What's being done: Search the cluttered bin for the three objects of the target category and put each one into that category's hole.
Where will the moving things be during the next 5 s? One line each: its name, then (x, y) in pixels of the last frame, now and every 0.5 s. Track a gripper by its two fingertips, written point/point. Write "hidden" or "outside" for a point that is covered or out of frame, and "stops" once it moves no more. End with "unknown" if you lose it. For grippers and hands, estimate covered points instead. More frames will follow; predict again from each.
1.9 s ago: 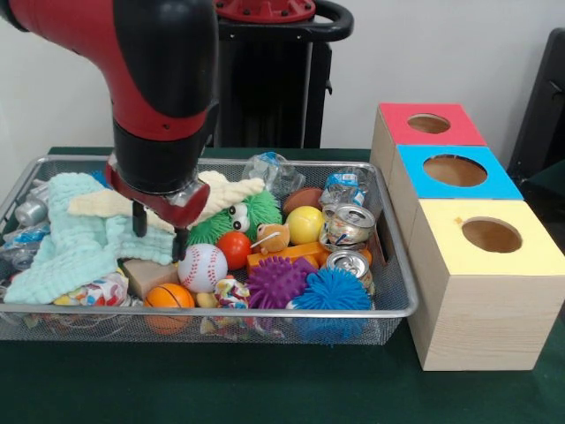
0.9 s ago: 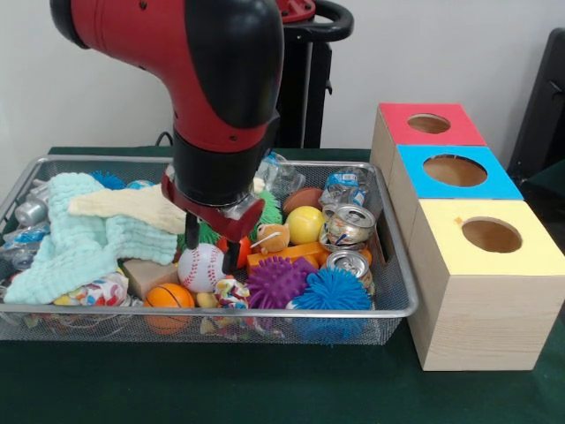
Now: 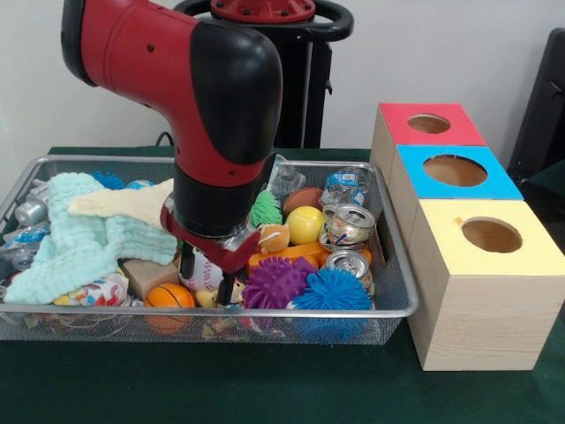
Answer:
multicolored spotted cloth: (233, 316) (237, 323) (241, 325) (242, 324) (236, 313) (235, 310) (239, 313) (245, 317) (248, 319) (248, 307) (243, 300)
purple spiky toy: (277, 285) (277, 285) (281, 285) (282, 285) (278, 284) (277, 284) (281, 284) (285, 283) stops
white baseball: (202, 270) (201, 269) (202, 269) (203, 268) (204, 268) (205, 266) (203, 266) (200, 267) (200, 265) (208, 251) (210, 244)
small orange basketball: (169, 308) (172, 308) (175, 308) (175, 308) (167, 309) (156, 309) (166, 309) (173, 308) (167, 307) stops
gripper: (213, 294)/(185, 276) (216, 309)/(189, 291) (226, 312)/(199, 294) (235, 309)/(207, 291) (214, 307)/(187, 289) (178, 304)/(154, 285) (194, 310)/(169, 291) (237, 322)/(210, 305) (227, 321)/(200, 304) (233, 293)/(208, 277) (239, 278)/(215, 263)

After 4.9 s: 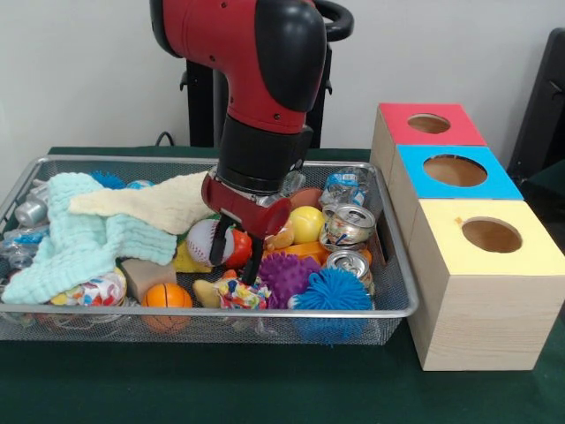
multicolored spotted cloth: (243, 299) (245, 306) (245, 319) (244, 324) (243, 325) (240, 322) (240, 322) (240, 321) (240, 320) (240, 319) (242, 313)
purple spiky toy: (287, 281) (287, 282) (285, 284) (282, 284) (280, 284) (276, 285) (277, 285) (277, 285) (277, 285) (277, 285) (282, 281)
white baseball: (210, 243) (208, 247) (204, 255) (202, 257) (201, 260) (211, 272) (211, 272) (211, 271) (210, 271) (209, 270) (209, 264)
gripper: (238, 278)/(213, 262) (243, 287)/(219, 272) (239, 304)/(216, 288) (236, 308)/(214, 293) (233, 315)/(211, 299) (218, 309)/(217, 309) (218, 309)/(217, 309) (219, 306)/(218, 306) (218, 304)/(218, 304) (218, 304)/(218, 304) (219, 296)/(219, 296)

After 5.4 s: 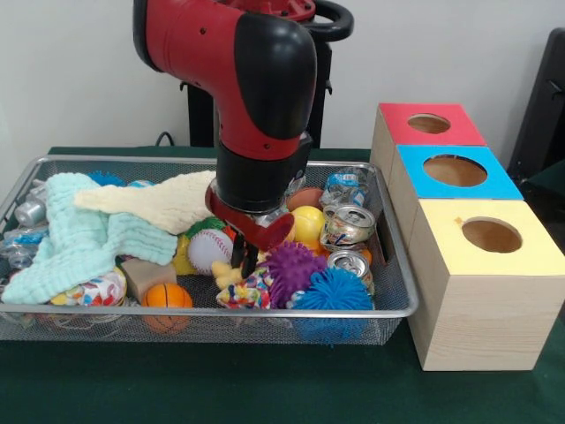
yellow plush duck: (237, 273) (256, 240) (277, 220) (289, 212) (290, 211) (300, 203) (310, 194) (308, 189) (298, 188) (294, 190) (301, 192)
multicolored spotted cloth: (248, 295) (262, 270) (279, 252) (287, 246) (288, 243) (296, 237) (304, 228) (305, 225) (297, 225) (295, 227) (303, 231)
purple spiky toy: (292, 272) (302, 258) (311, 252) (307, 259) (307, 259) (306, 256) (302, 252) (296, 251) (290, 255) (286, 260) (285, 268)
white baseball: (211, 252) (215, 282) (218, 304) (218, 308) stops
gripper: (235, 273)/(235, 273) (254, 239)/(253, 239) (271, 221)/(271, 220) (284, 212)/(284, 212) (285, 211)/(285, 211) (293, 205)/(293, 205) (308, 192)/(308, 192) (304, 189)/(304, 189) (289, 190)/(288, 189) (288, 189)/(287, 189) (299, 192)/(298, 192)

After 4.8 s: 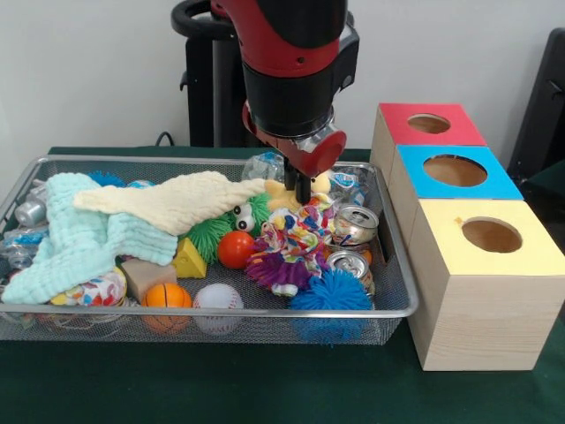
yellow plush duck: (297, 193) (308, 190) (328, 191) (322, 197) (304, 200) (299, 199) (291, 203) (264, 227) (223, 263) (213, 270) (213, 270)
multicolored spotted cloth: (298, 231) (311, 229) (335, 230) (327, 237) (306, 240) (300, 240) (292, 245) (288, 264) (301, 287) (307, 290) (306, 290)
purple spiky toy: (284, 265) (286, 273) (297, 265) (295, 266) (286, 271) (284, 273) (281, 278) (270, 283) (263, 287) stops
gripper: (291, 192)/(291, 191) (303, 189)/(302, 189) (324, 189)/(323, 189) (323, 195)/(322, 194) (298, 200)/(298, 199) (293, 196)/(293, 196) (287, 203)/(286, 203) (278, 203)/(278, 203) (290, 214)/(266, 192) (290, 214)/(266, 192) (283, 220)/(260, 199)

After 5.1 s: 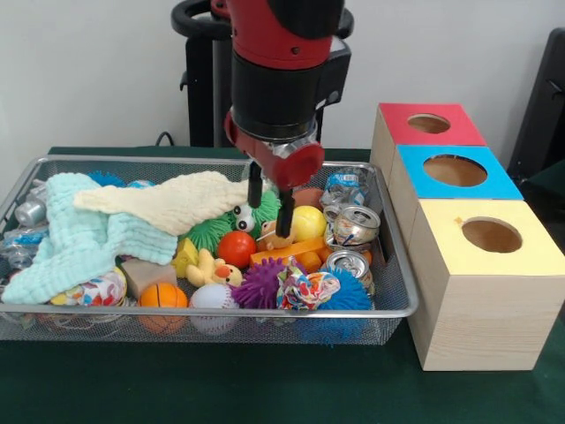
gripper: (275, 224)/(253, 203) (221, 252)/(203, 231) (213, 275)/(196, 254) (247, 299)/(228, 280) (253, 308)/(234, 289) (253, 284)/(235, 266) (264, 277)/(245, 260) (262, 288)/(243, 270) (236, 290)/(219, 273) (226, 272)/(209, 256) (233, 266)/(215, 250)

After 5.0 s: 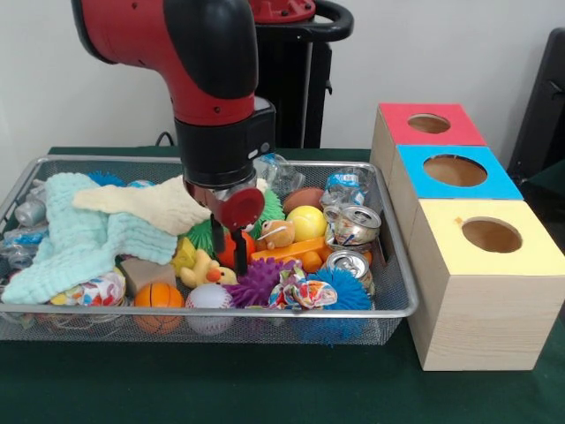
yellow plush duck: (207, 271) (206, 271) (204, 271) (205, 272) (211, 271) (220, 272) (200, 280) stops
purple spiky toy: (260, 285) (260, 285) (260, 285) (264, 286) (269, 287) (275, 287) (274, 287) stops
gripper: (234, 267)/(216, 251) (239, 274)/(222, 258) (230, 276)/(213, 260) (215, 274)/(198, 258) (253, 298)/(233, 282) (255, 319)/(234, 303) (242, 302)/(222, 286) (232, 277)/(212, 261) (232, 282)/(212, 265) (235, 304)/(216, 287) (236, 301)/(217, 285)

